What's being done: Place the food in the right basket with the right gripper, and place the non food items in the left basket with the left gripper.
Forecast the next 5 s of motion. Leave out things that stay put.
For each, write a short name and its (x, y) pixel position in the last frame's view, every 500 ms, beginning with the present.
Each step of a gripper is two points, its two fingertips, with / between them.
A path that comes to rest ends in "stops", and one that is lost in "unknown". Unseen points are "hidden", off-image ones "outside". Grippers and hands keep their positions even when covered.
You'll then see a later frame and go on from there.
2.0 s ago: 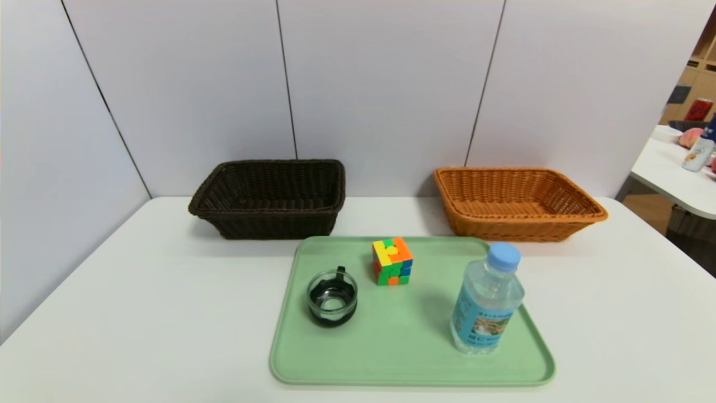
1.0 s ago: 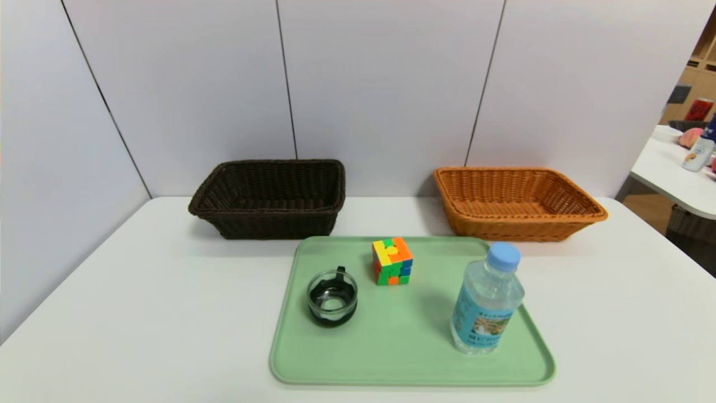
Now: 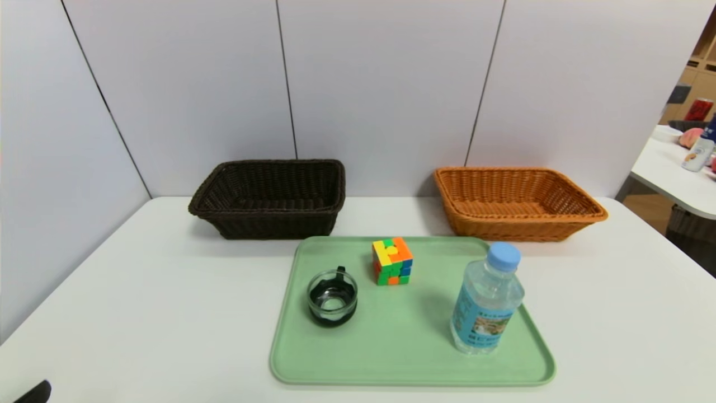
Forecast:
robot's left gripper: outside/(38, 383) (36, 271)/(101, 286) (106, 269)/(153, 291) (154, 263)/(197, 289) (187, 260)/(227, 286) (192, 259)/(232, 283) stops
robot's right gripper: outside outside (663, 310)/(713, 294) (617, 329)/(655, 298) (576, 329)/(609, 291) (510, 309)/(541, 271) (486, 312)/(518, 271) (468, 299)/(506, 262) (451, 299)/(491, 263) (454, 284)/(497, 251) (463, 281)/(491, 260)

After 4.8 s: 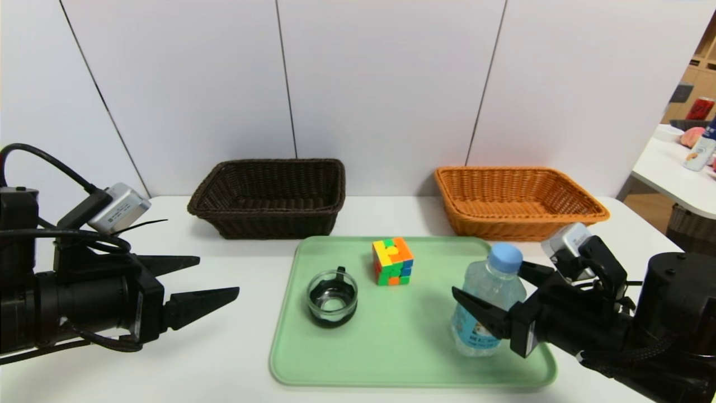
water bottle with blue cap: (488, 301) (482, 294) (482, 286) (491, 250) (512, 201) (535, 149) (531, 150) (525, 155) (519, 160) (514, 170) (511, 177)
robot's left gripper: (195, 263)/(234, 288) (195, 262)/(235, 288) (195, 261)/(234, 287) (194, 261)/(233, 288) (192, 263)/(232, 290) (193, 262)/(232, 290) (194, 264)/(233, 292) (198, 268)/(237, 295) (206, 266)/(244, 291) stops
robot's right gripper: (455, 285)/(496, 254) (466, 279)/(487, 263) (467, 274)/(487, 259) (476, 240)/(499, 228) (500, 185)/(526, 178) (527, 135)/(554, 132) (524, 125)/(550, 123) (517, 130)/(540, 129) (509, 148)/(531, 146) (504, 160)/(525, 158) (503, 162)/(523, 161)

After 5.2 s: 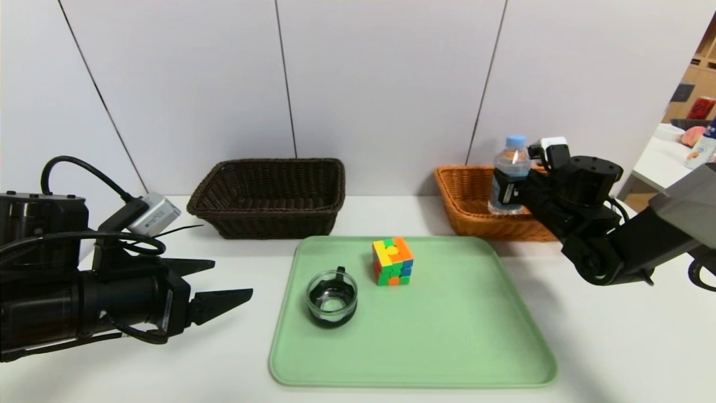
robot's left gripper: (210, 267)/(249, 291) (211, 267)/(249, 291) (210, 265)/(248, 289) (206, 264)/(245, 288) (199, 263)/(238, 288) (197, 248)/(237, 275) (221, 227)/(259, 256) (287, 192)/(325, 224) (358, 190)/(391, 229) (385, 209)/(417, 245) (385, 228)/(415, 263)
robot's right gripper: (502, 165)/(524, 164) (495, 165)/(532, 163) (502, 164)/(546, 161) (519, 170)/(568, 167) (552, 168)/(609, 166) (577, 194)/(637, 188) (601, 260)/(658, 247) (609, 297)/(659, 278) (596, 298)/(643, 280) (590, 306)/(637, 289) (589, 313)/(636, 296)

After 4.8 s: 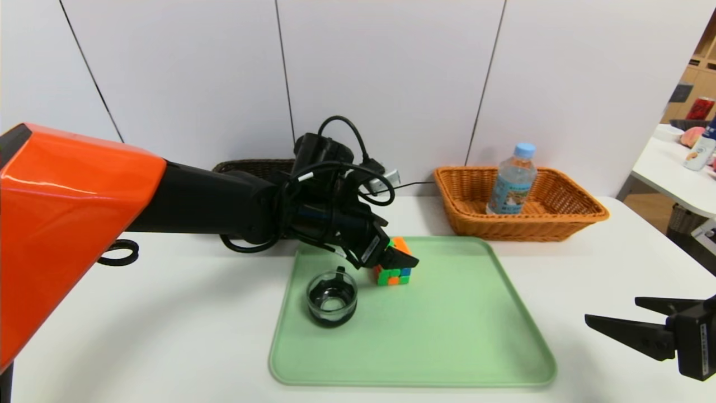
Rubik's cube: (393, 262) (393, 262) (393, 262) (393, 261) (394, 249) (387, 228) (346, 175) (313, 163) (284, 176) (284, 183) (285, 187)
robot's left gripper: (386, 222)/(417, 257) (383, 232)/(410, 269) (385, 237)/(410, 273) (386, 244)/(409, 277) (390, 252)/(403, 273) (384, 223)/(400, 243) (344, 168)/(364, 182) (291, 148)/(312, 157) (272, 173)/(292, 180) (276, 178)/(295, 185) (278, 185)/(297, 192)

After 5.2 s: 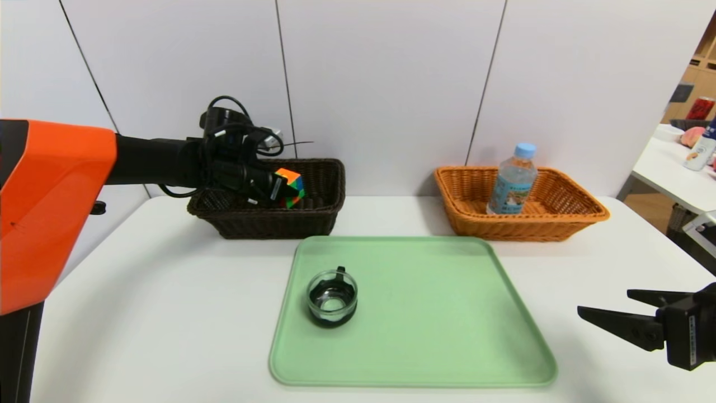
robot's left gripper: (278, 185)/(296, 192) (275, 182)/(300, 191) (265, 160)/(298, 170) (259, 168)/(299, 181) (249, 209)/(298, 227) (253, 240)/(310, 255) (267, 261)/(325, 271) (268, 275)/(326, 282) (272, 280)/(328, 288) (275, 282)/(327, 289) (299, 285)/(309, 286)

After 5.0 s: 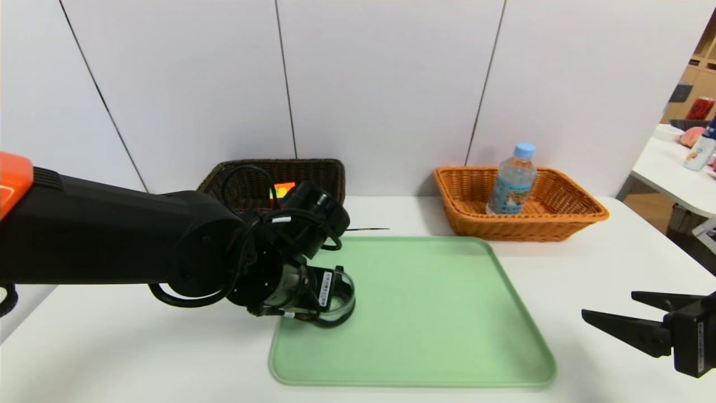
glass cup with black handle: (330, 298) (329, 294) (330, 254) (317, 186) (300, 156) (307, 170) (314, 184) (314, 192) (312, 197) stops
robot's left gripper: (299, 285)/(309, 286) (304, 285)/(307, 285) (301, 251)/(304, 252) (291, 172)/(294, 172) (275, 152)/(277, 152) (287, 167)/(289, 167) (297, 182)/(300, 182) (297, 187)/(303, 186) (284, 180)/(313, 178) (270, 163)/(315, 161) (243, 195)/(302, 202)
robot's right gripper: (586, 304)/(633, 287) (589, 303)/(635, 285) (591, 303)/(638, 285) (595, 303)/(642, 284) (594, 304)/(641, 285) (595, 303)/(642, 285) (595, 303)/(642, 286) (595, 303)/(643, 285) (596, 302)/(644, 285) (598, 296)/(646, 278) (616, 296)/(665, 276)

